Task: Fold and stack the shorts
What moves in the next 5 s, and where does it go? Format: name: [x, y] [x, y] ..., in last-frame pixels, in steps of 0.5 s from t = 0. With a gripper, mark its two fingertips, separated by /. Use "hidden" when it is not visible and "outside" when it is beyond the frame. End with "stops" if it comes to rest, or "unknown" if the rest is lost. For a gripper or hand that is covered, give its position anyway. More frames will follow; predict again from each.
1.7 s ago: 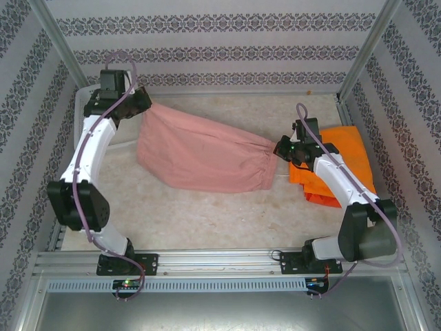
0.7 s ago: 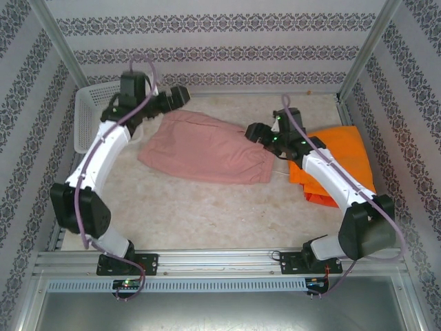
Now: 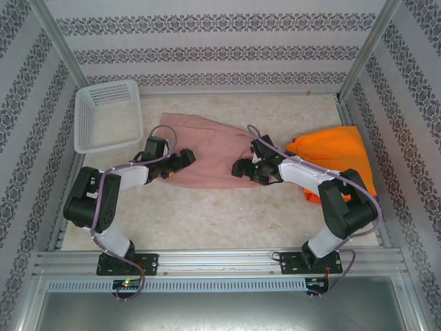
pink shorts: [207, 153] [206, 161] [206, 169] [207, 169] [207, 167] stops
robot's left gripper: [176, 167]/[193, 158] [165, 189]/[182, 180] [163, 167]/[181, 157] [162, 177]/[179, 166] [160, 178]/[176, 167] [162, 175]/[178, 163] [156, 185]/[172, 173] [151, 175]/[168, 164] [153, 183]/[171, 171] [154, 184]/[172, 173] [152, 175]/[169, 164]
robot's right gripper: [235, 173]/[251, 178] [239, 184]/[255, 187] [224, 155]/[239, 159] [210, 145]/[224, 151] [213, 142]/[225, 150] [227, 134]/[241, 141] [242, 148]/[254, 157] [243, 142]/[260, 150] [254, 162]/[275, 165] [256, 170]/[270, 172] [262, 168]/[263, 168]

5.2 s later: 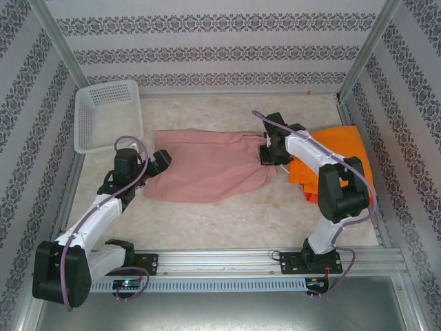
pink shorts: [209, 164] [221, 163] [234, 161] [229, 161] [228, 163] [230, 167] [238, 176] [240, 178] [240, 179] [240, 179] [238, 174]
robot's left gripper: [149, 166]/[167, 155] [149, 167]/[167, 157] [151, 172]/[168, 163] [151, 176]/[168, 166] [157, 166]/[171, 155] [169, 158]/[180, 147] [187, 172]/[197, 165] [200, 169]/[206, 164] [203, 171]/[205, 170] [205, 169]/[205, 169] [206, 158]/[206, 158]
robot's right gripper: [268, 163]/[269, 163] [289, 135]/[290, 135] [269, 128]/[270, 127] [209, 148]/[222, 142] [206, 143]/[225, 147] [209, 176]/[225, 181] [232, 184]/[250, 185] [215, 156]/[234, 155] [210, 157]/[228, 156] [220, 160]/[222, 160] [222, 148]/[222, 148]

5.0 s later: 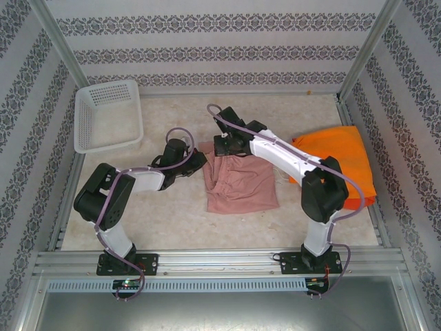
pink shorts: [238, 174] [236, 171] [232, 170] [229, 168] [228, 168] [226, 169] [225, 170] [226, 170] [245, 165] [276, 156] [306, 143]
robot's left gripper: [206, 158]/[206, 158] [208, 148]/[208, 148] [183, 155]/[192, 149] [179, 163]/[190, 156] [198, 153]/[211, 146] [207, 168]/[220, 161] [203, 170]/[216, 164] [201, 171]/[214, 164] [189, 163]/[206, 156] [187, 168]/[204, 161] [185, 167]/[203, 160]
robot's right gripper: [222, 149]/[222, 149] [218, 148]/[219, 148] [207, 149]/[207, 149] [190, 145]/[202, 148] [223, 122]/[242, 128] [241, 150]/[260, 154] [239, 164]/[255, 167] [242, 168]/[243, 168] [266, 151]/[266, 151] [288, 138]/[288, 138] [314, 123]/[315, 123]

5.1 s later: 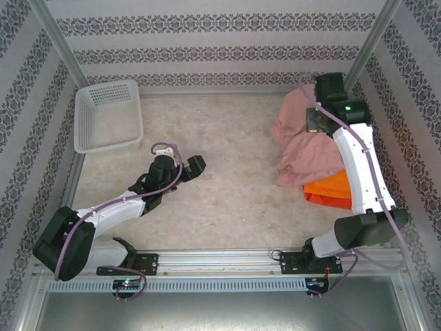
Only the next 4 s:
pink shorts: [311, 140] [327, 143] [334, 155] [335, 160] [336, 163] [336, 163] [336, 163] [335, 161] [334, 160]
robot's left gripper: [185, 167]/[202, 160] [183, 167]/[200, 159] [179, 166]/[196, 158] [176, 168]/[193, 160] [174, 169]/[191, 161] [147, 160]/[170, 155] [116, 169]/[141, 163] [119, 165]/[144, 160] [123, 163]/[147, 160]
robot's right gripper: [322, 121]/[323, 121] [348, 123]/[348, 123] [366, 131]/[382, 132] [317, 120]/[339, 132] [298, 161]/[313, 177] [301, 136]/[320, 147] [291, 158]/[314, 161] [290, 151]/[313, 152] [287, 150]/[310, 150]

